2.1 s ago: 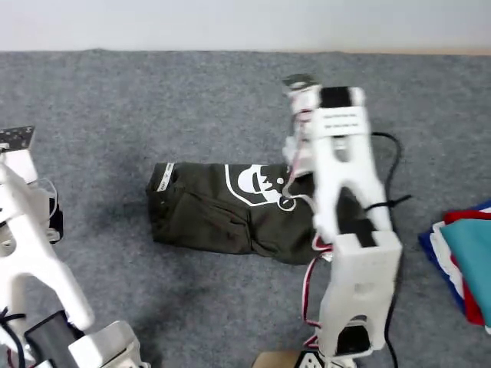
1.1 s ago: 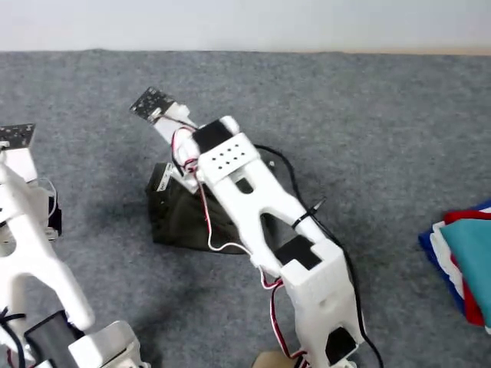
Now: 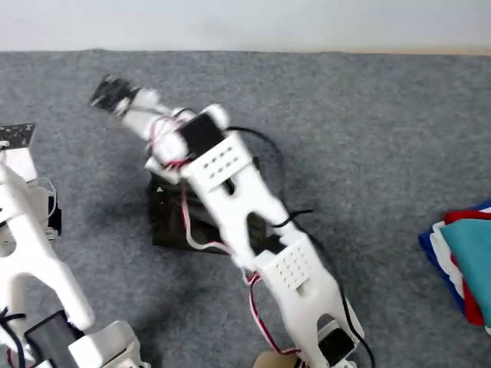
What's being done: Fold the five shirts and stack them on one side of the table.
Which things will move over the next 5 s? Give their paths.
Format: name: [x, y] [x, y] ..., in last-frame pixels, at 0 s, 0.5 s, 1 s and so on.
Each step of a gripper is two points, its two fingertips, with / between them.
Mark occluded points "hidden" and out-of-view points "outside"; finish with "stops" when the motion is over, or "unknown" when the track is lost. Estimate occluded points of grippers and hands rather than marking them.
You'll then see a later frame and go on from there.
right gripper: [168, 182]/[185, 170] [175, 194]/[192, 183] [182, 206]/[199, 195] [189, 218]/[206, 208] [168, 236]/[182, 224] [171, 221]/[183, 207] [183, 226]/[195, 215] [161, 215]/[173, 200] [153, 221]/[163, 206] [150, 226]/[160, 211] [172, 221]/[184, 208]

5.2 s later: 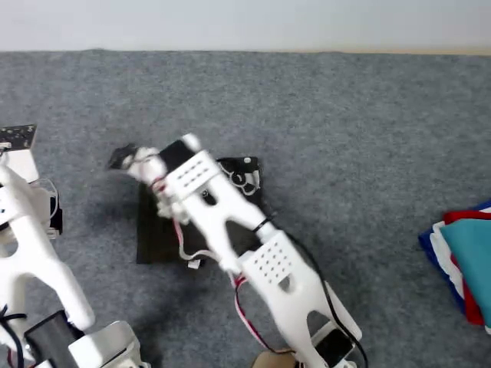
dark green printed T-shirt: [202, 208] [201, 208] [201, 208] [200, 208] [194, 216] [190, 221] stops
left gripper: [48, 213]/[41, 212] [48, 213]/[41, 212] [48, 213]/[41, 212] [47, 212]/[40, 211] [46, 212]/[39, 211] [29, 195]/[21, 194] outside outside [9, 239]/[2, 239] stops
right gripper: [181, 219]/[193, 206] [157, 208]/[168, 194] [142, 240]/[151, 224] [144, 232]/[153, 217] [142, 243]/[151, 227] [149, 238]/[158, 223] [182, 217]/[195, 205] [223, 219]/[239, 209] [238, 241]/[255, 226] [229, 244]/[252, 229] [225, 245]/[248, 231]

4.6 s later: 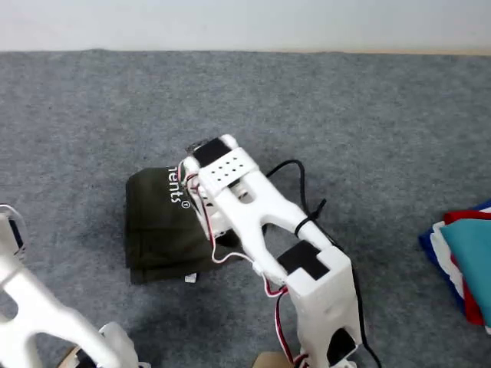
dark green printed T-shirt: [190, 221] [192, 221] [209, 215] [252, 198] [272, 190] [272, 190] [272, 190] [272, 187] [272, 184] stops
left gripper: [11, 241]/[4, 241] [11, 241]/[4, 241] [12, 242]/[4, 242] [12, 243]/[5, 243] [12, 243]/[5, 243] [12, 243]/[5, 243] [12, 243]/[5, 243] [14, 243]/[7, 243] [16, 244]/[9, 244] [18, 244]/[10, 244] [22, 245]/[15, 245]
right gripper: [227, 245]/[252, 229] [224, 245]/[246, 232] [258, 225]/[277, 216] [306, 190]/[319, 178] [324, 168]/[337, 154] [286, 157]/[302, 145] [236, 173]/[251, 161] [242, 173]/[258, 162] [248, 174]/[264, 164] [279, 189]/[296, 182] [297, 184]/[316, 181]

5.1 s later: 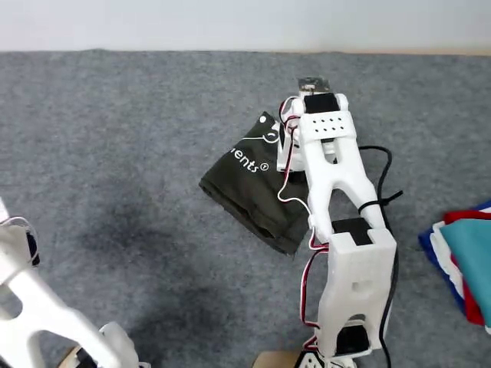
dark green printed T-shirt: [272, 182] [272, 182] [272, 182] [272, 182] [271, 182] [270, 181] [269, 177] [296, 166] [366, 149] [438, 153] [462, 161]
left gripper: [23, 245]/[15, 245] [35, 236]/[27, 235] stops
right gripper: [298, 183]/[318, 180] [306, 179]/[327, 177] [307, 191]/[333, 192] [294, 195]/[327, 200] [284, 186]/[313, 196] [285, 181]/[302, 187] [293, 176]/[304, 179] [318, 160]/[326, 162] [372, 136]/[380, 138] [448, 143]/[455, 148] [477, 154]/[484, 158]

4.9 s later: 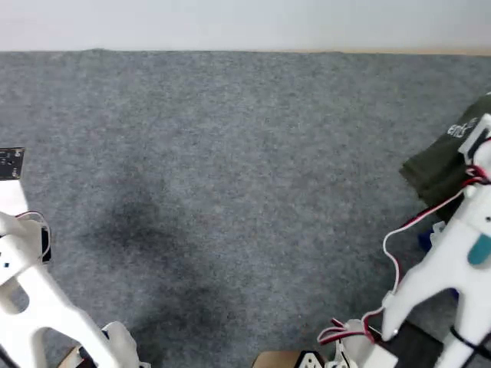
dark green printed T-shirt: [463, 159] [459, 172] [472, 221] [478, 232] [484, 243] [487, 249] [486, 250] [472, 268] [470, 272] [472, 275] [474, 277]
left gripper: [37, 235]/[29, 234] [37, 235]/[29, 234] [40, 238]/[32, 237] [46, 237]/[38, 235] [52, 235]/[44, 233] [56, 235]/[49, 233] stops
right gripper: [477, 151]/[484, 156] [476, 165]/[483, 169] outside outside outside outside outside [470, 242]/[477, 248] outside outside outside

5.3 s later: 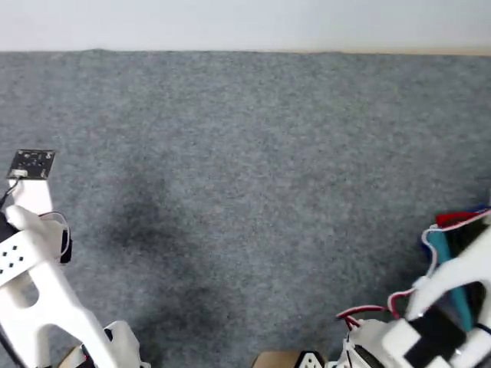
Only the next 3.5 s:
left gripper: [56, 235]/[48, 233] [59, 240]/[51, 240] [95, 245]/[87, 245] [125, 239]/[117, 238] [155, 238]/[148, 236] [156, 248]/[149, 247] [156, 252]/[150, 251] [156, 252]/[150, 251]
right gripper: outside [456, 207]/[473, 218] [382, 243]/[402, 251] [349, 251]/[364, 254] [330, 258]/[345, 258] [337, 270]/[345, 270] stops

